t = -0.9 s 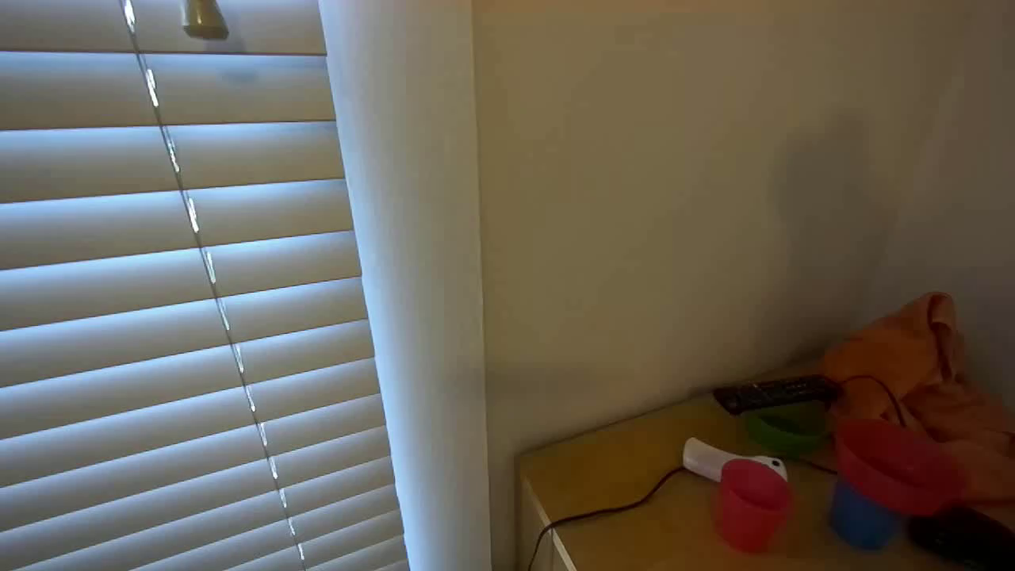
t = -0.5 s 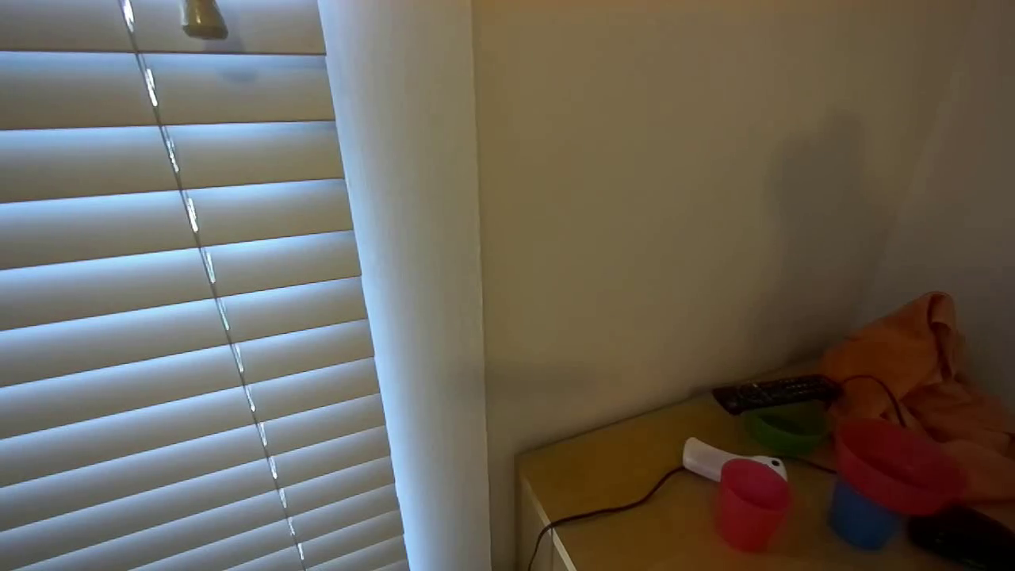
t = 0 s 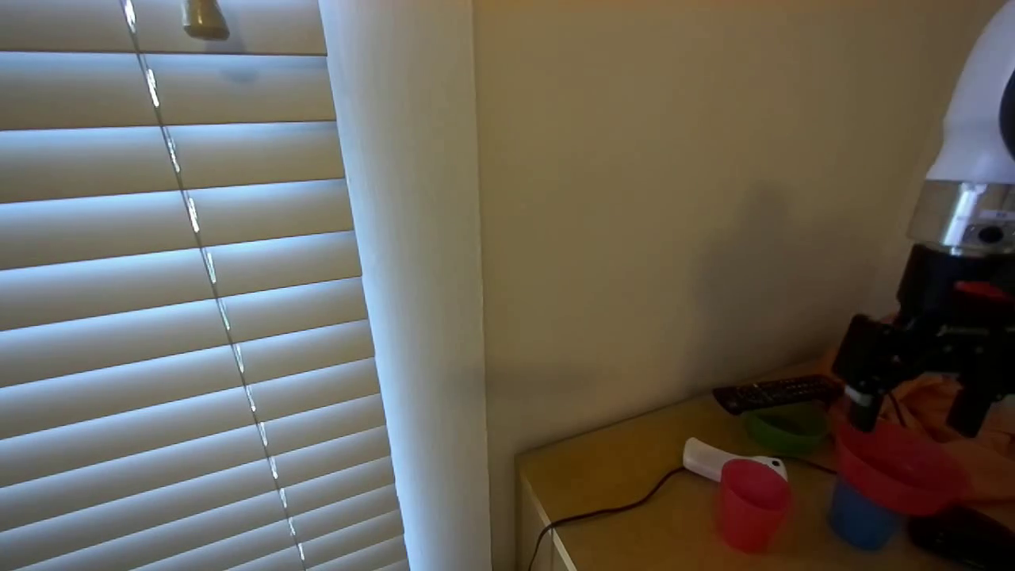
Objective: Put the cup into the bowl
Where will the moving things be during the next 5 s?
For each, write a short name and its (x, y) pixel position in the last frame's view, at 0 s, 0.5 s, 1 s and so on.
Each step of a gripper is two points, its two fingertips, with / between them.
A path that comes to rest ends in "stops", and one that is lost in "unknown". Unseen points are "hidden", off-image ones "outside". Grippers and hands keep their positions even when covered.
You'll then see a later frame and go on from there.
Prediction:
red plastic cup: (753, 504) (753, 504) (753, 504) (745, 500) (737, 495) (735, 481) (756, 429) (825, 386) (864, 382) (910, 400) (909, 421)
gripper: (958, 430)/(866, 428) (938, 449)/(842, 441) (854, 490)/(762, 456) (819, 538)/(737, 494) (786, 537)/(750, 516) (757, 512)/(753, 509) (777, 464)/(773, 463) (855, 400)/(850, 398) (890, 409)/(886, 407) (950, 433)/(945, 430) (941, 452)/(936, 449)

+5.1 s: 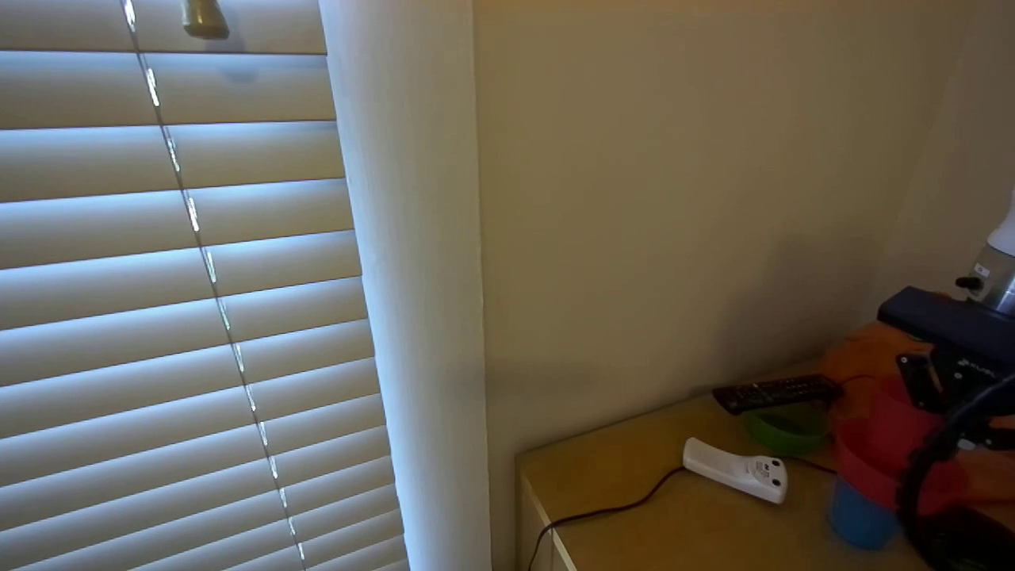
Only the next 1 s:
red plastic cup: (909, 424) (905, 438) (905, 445)
gripper: (942, 455)/(937, 452) (939, 470)/(934, 467) (924, 477)/(919, 474)

